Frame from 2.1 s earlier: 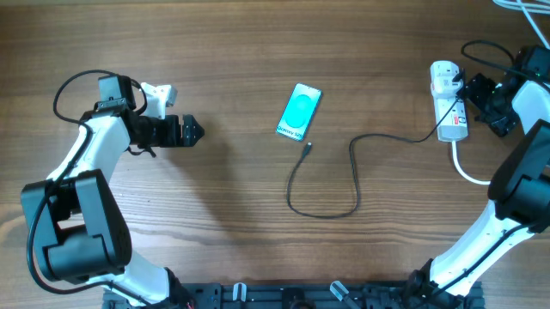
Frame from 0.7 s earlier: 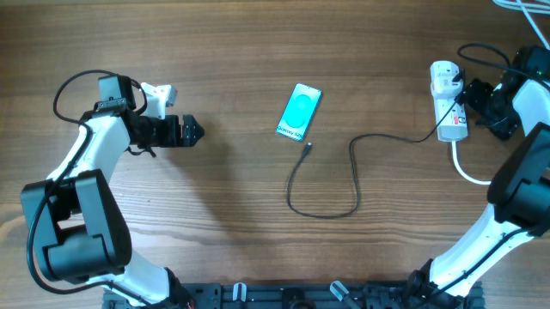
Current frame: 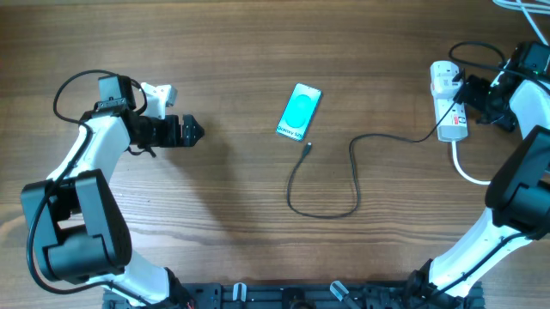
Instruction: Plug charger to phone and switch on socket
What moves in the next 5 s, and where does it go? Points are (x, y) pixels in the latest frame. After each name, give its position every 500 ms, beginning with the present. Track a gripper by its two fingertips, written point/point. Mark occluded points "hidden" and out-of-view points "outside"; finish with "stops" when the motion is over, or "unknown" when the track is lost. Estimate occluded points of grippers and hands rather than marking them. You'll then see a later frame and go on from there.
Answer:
robot's right gripper: (460, 98)/(495, 118) (466, 90)/(501, 110) (466, 90)/(501, 110) (466, 90)/(501, 110) (466, 90)/(501, 110) (509, 44)/outside (509, 70)/outside (419, 119)/(466, 120) (387, 164)/(428, 162) (379, 177)/(419, 175) (383, 171)/(425, 168)

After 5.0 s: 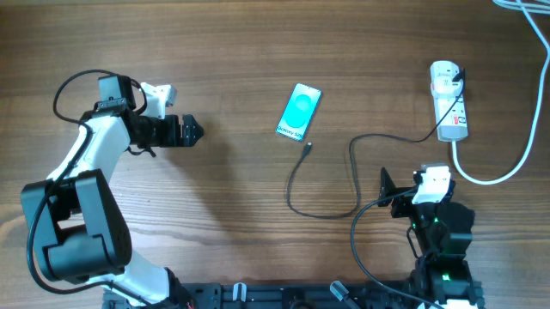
robot's left gripper: (171, 133)/(203, 133) (171, 133)/(203, 133) (171, 133)/(203, 133) (171, 133)/(203, 133) (171, 133)/(203, 133) (162, 117)/(196, 119) (149, 99)/(189, 106) (185, 104)/(222, 119) (196, 154)/(230, 156) (190, 189)/(225, 188) (170, 170)/(211, 173)
robot's right gripper: (383, 171)/(425, 168) (394, 159)/(441, 155) stops

